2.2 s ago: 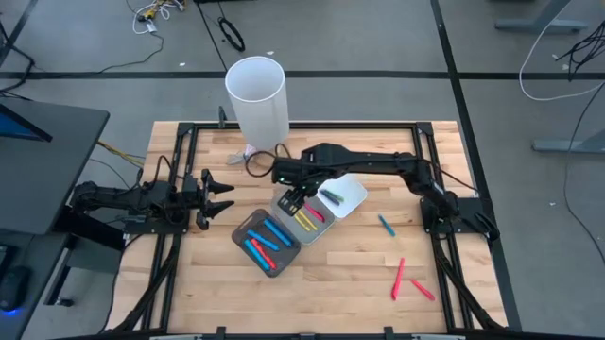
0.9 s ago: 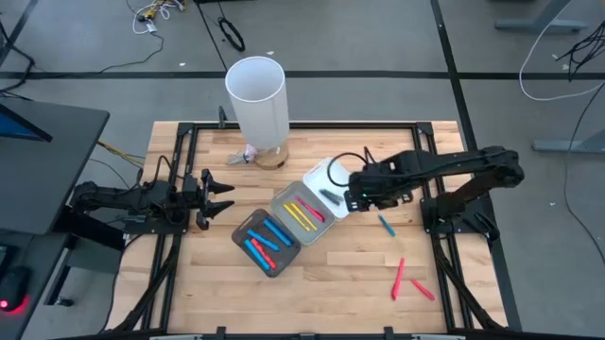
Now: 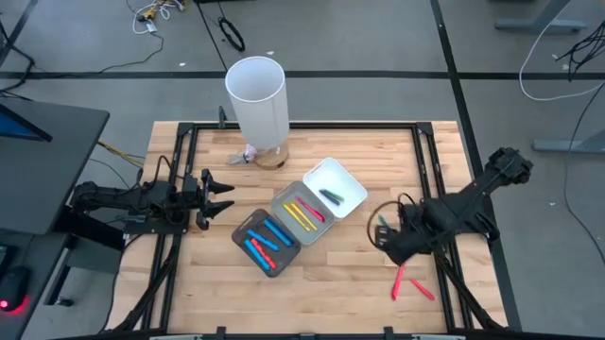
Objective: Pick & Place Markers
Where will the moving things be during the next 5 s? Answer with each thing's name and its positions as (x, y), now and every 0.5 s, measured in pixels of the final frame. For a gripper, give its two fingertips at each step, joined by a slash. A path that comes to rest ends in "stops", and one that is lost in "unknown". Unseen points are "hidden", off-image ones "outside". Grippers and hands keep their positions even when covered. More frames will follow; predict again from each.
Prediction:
long pink pen: (398, 279) (398, 279) (398, 279) (398, 279) (398, 279) (397, 280) (399, 277) (406, 270) (410, 267) (399, 256) (375, 240)
robot's right gripper: (392, 246)/(408, 248) (412, 268)/(429, 268) (393, 277)/(407, 278) (391, 270)/(405, 271) (390, 268)/(402, 269) (395, 269)/(398, 269) (396, 267)/(396, 267) (401, 260)/(401, 260) (402, 253)/(402, 253) (397, 246)/(397, 246) (367, 229)/(367, 229)

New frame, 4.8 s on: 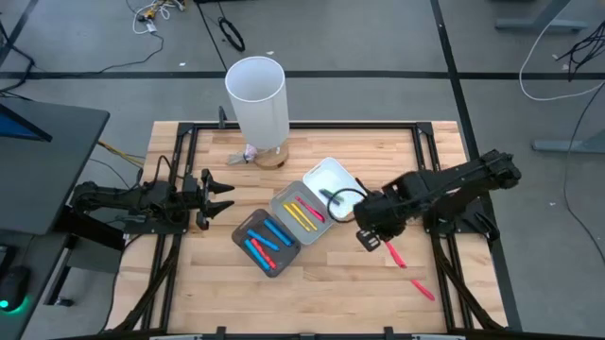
long pink pen: (391, 248) (356, 230) (334, 214) (316, 203) (308, 206) (307, 211) stops
robot's right gripper: (382, 237)/(382, 237) (346, 219)/(346, 219) (317, 201)/(317, 201) (310, 191)/(310, 191) (299, 196)/(299, 196) (304, 206)/(304, 206) (300, 209)/(302, 207) (295, 211)/(302, 203) (296, 208)/(303, 198) (312, 220)/(319, 210) (325, 231)/(333, 221)

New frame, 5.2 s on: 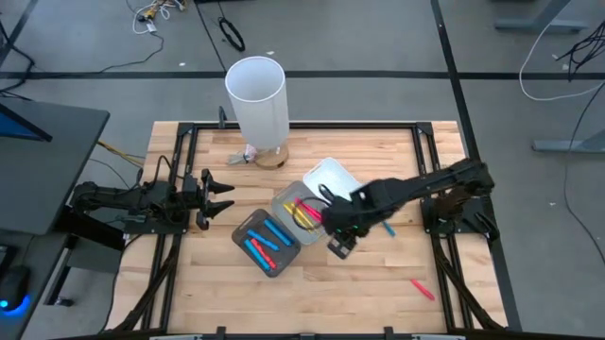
short pink marker: (423, 289) (423, 289) (423, 289) (423, 289) (423, 289) (423, 289) (423, 289) (425, 289) (424, 284) (423, 277) (417, 267)
robot's right gripper: (342, 241)/(351, 231) (385, 265)/(393, 254) (413, 276)/(420, 264) (416, 280)/(423, 270) (413, 288)/(421, 279) (418, 290)/(425, 280) (416, 291)/(423, 281) (419, 287)/(421, 285) (416, 284)/(416, 283) (415, 276)/(416, 276) (418, 269)/(418, 268)

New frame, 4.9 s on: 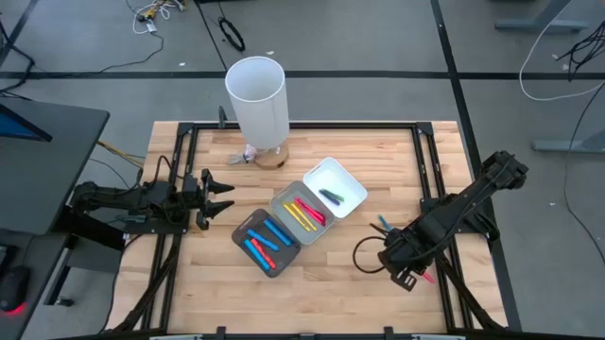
short pink marker: (423, 272) (397, 245) (372, 218) (354, 192) (344, 178) (341, 182) (339, 185) stops
robot's right gripper: (416, 269)/(417, 269) (401, 252)/(402, 251) (374, 218)/(375, 217) (344, 186)/(345, 186) (342, 174)/(342, 174) (335, 179)/(335, 179) (335, 183)/(335, 183) (334, 187)/(335, 186) (333, 191)/(338, 185) (334, 190)/(340, 184) (342, 189)/(348, 182)

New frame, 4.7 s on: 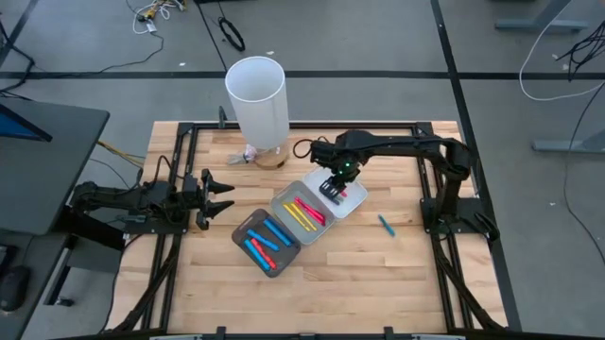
teal marker: (387, 225) (387, 225) (387, 225) (387, 225) (387, 225) (387, 225) (386, 225) (386, 225) (387, 225) (392, 222) (398, 216)
robot's right gripper: (339, 188)/(345, 182) (351, 193)/(358, 187) (374, 207)/(381, 202) (384, 215)/(391, 209) (385, 216)/(392, 211) (381, 221)/(388, 216) (381, 224)/(388, 220) (381, 225)/(386, 222) (386, 226)/(387, 226) (391, 222)/(391, 221) (397, 214)/(397, 213)

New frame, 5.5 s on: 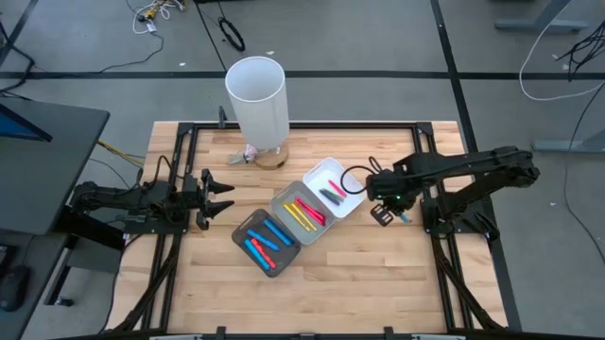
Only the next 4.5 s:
teal marker: (398, 212) (375, 198) (353, 179) (341, 173) (338, 182) (336, 188) stops
robot's right gripper: (393, 210)/(394, 209) (372, 197)/(372, 196) (349, 178)/(350, 177) (337, 171)/(337, 171) (336, 182)/(337, 181) (337, 187)/(338, 186) (332, 191)/(333, 191) (332, 193)/(335, 190) (331, 192)/(339, 185) (327, 178)/(335, 171)

